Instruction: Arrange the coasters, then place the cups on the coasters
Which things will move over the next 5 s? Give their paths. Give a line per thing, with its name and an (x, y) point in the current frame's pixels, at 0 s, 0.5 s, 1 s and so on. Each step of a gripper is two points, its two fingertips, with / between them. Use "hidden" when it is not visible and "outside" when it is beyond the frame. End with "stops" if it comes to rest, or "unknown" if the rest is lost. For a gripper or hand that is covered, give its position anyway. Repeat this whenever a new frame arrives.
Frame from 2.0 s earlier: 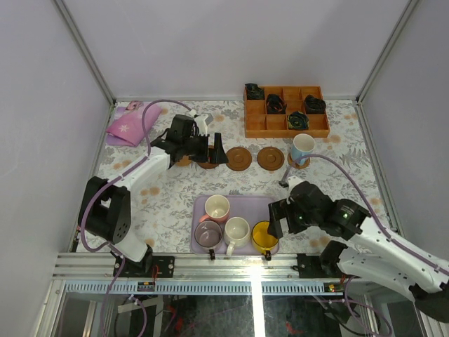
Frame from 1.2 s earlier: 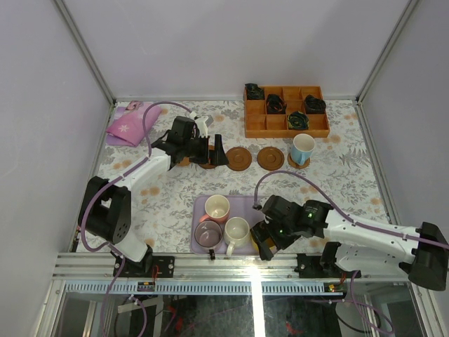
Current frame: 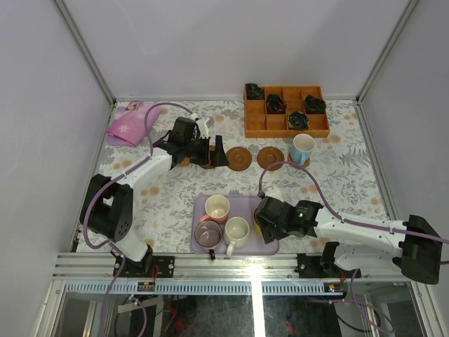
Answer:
yellow mug with black handle: (267, 224) (264, 214) (265, 207) hidden hidden (272, 152) stops
robot's left gripper: (210, 161)/(228, 162) (210, 161)/(228, 162) (209, 160)/(227, 162) (203, 153)/(223, 155) (179, 154)/(199, 150) (179, 155)/(198, 151) (178, 155)/(198, 151) (179, 157)/(199, 152) stops
robot's right gripper: (264, 237)/(280, 230) (266, 231)/(269, 230) (268, 225)/(271, 223) (264, 185)/(268, 185) (275, 163)/(279, 163) (270, 167)/(273, 167) stops

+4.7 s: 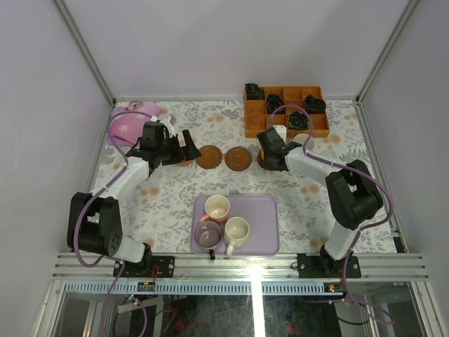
robot's left gripper: (181, 158)/(200, 153) (181, 158)/(200, 154) (181, 158)/(201, 154) (181, 158)/(201, 154) (182, 159)/(201, 155) (182, 159)/(201, 155) (181, 156)/(200, 152) (180, 157)/(200, 154) (180, 164)/(199, 161) (184, 169)/(203, 167) (188, 177)/(208, 179)
robot's right gripper: (270, 166)/(274, 166) (272, 168)/(275, 168) (271, 168)/(275, 168) (270, 167)/(273, 167) (270, 165)/(275, 166) (265, 164)/(279, 165) (256, 161)/(278, 162) (242, 206)/(265, 198) (237, 236)/(257, 223) (231, 253)/(251, 241) (230, 249)/(251, 238)

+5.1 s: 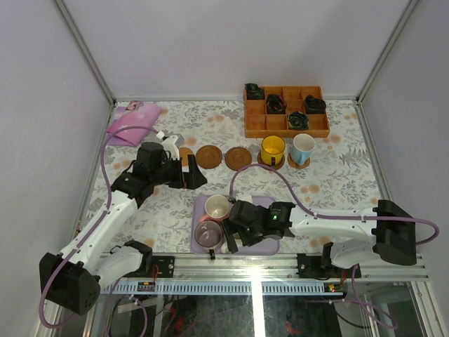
cream white mug: (236, 232) (236, 230) (239, 225) (249, 203) (250, 202) (248, 203) hidden hidden hidden hidden hidden
robot's left gripper: (188, 179)/(207, 181) (189, 180)/(209, 183) (189, 181)/(209, 182) (189, 180)/(209, 181) (189, 182)/(209, 183) (189, 182)/(209, 183) (190, 182)/(210, 183) (190, 181)/(210, 183) (190, 181)/(210, 182) (189, 177)/(210, 178) (186, 168)/(208, 169)
robot's right gripper: (229, 248)/(251, 238) (232, 246)/(255, 237) (239, 238)/(263, 231) (253, 215)/(277, 213) (234, 208)/(260, 205) (240, 216)/(265, 213) (251, 221)/(269, 219) (249, 220)/(262, 217) (251, 218)/(256, 217) (250, 209)/(254, 208) (249, 180)/(253, 179)

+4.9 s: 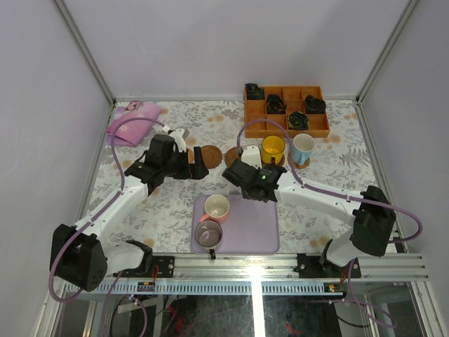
robot's left gripper: (187, 171)/(209, 172) (181, 159)/(202, 157) (181, 157)/(202, 155) (181, 158)/(202, 156) (181, 159)/(202, 157) (181, 159)/(202, 157) (179, 165)/(200, 165) (183, 185)/(200, 185) (192, 199)/(211, 199) (186, 219)/(208, 217) (189, 239)/(210, 235)
robot's right gripper: (250, 189)/(254, 188) (241, 165)/(245, 164) (240, 160)/(244, 159) (240, 163)/(244, 162) (236, 164)/(246, 163) (232, 167)/(251, 164) (234, 153)/(256, 151) (240, 147)/(264, 145) (246, 148)/(271, 147) (247, 149)/(272, 147) (245, 146)/(271, 142)

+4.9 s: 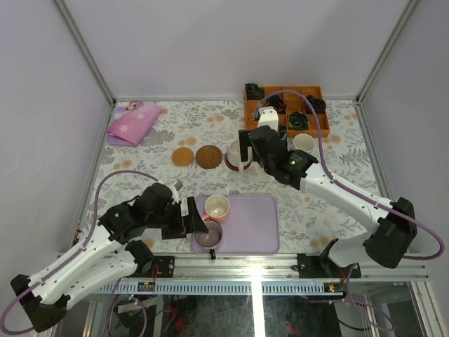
mauve mug with black handle: (209, 236) (209, 236) (210, 234) (209, 235) (208, 235) (203, 221) (197, 187) (199, 149) (204, 129) (203, 140) (204, 147)
robot's left gripper: (188, 236)/(209, 232) (192, 251)/(217, 252) (202, 248)/(219, 249) (208, 262)/(211, 262) (204, 256)/(206, 257) (205, 249)/(207, 250) (199, 212)/(202, 212) (201, 172)/(204, 172) (202, 148)/(204, 148) (200, 158)/(202, 158) (202, 164)/(205, 164)
robot's right gripper: (245, 147)/(271, 143) (250, 150)/(276, 146) (250, 150)/(277, 145) (251, 150)/(278, 146) (251, 150)/(278, 146) (251, 150)/(278, 146) (251, 141)/(278, 136) (256, 137)/(282, 134) (258, 131)/(285, 129) (255, 140)/(281, 138) (255, 140)/(281, 138)

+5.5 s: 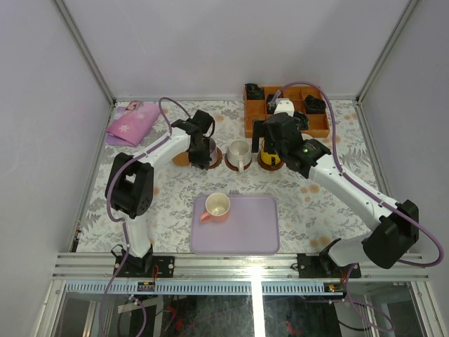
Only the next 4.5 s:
robot's left gripper: (203, 168)/(205, 167) (205, 164)/(208, 164) (205, 166)/(207, 166) (203, 165)/(210, 165) (201, 167)/(208, 167) (197, 167)/(206, 167) (196, 166)/(206, 166) (189, 174)/(213, 178) (189, 198)/(212, 205) (195, 214)/(216, 222)
robot's right gripper: (255, 141)/(281, 139) (256, 142)/(281, 141) (257, 142)/(282, 141) (256, 143)/(281, 142) (255, 144)/(280, 143) (254, 146)/(279, 145) (255, 147)/(279, 146) (256, 146)/(280, 145) (258, 146)/(283, 145) (259, 151)/(284, 150)

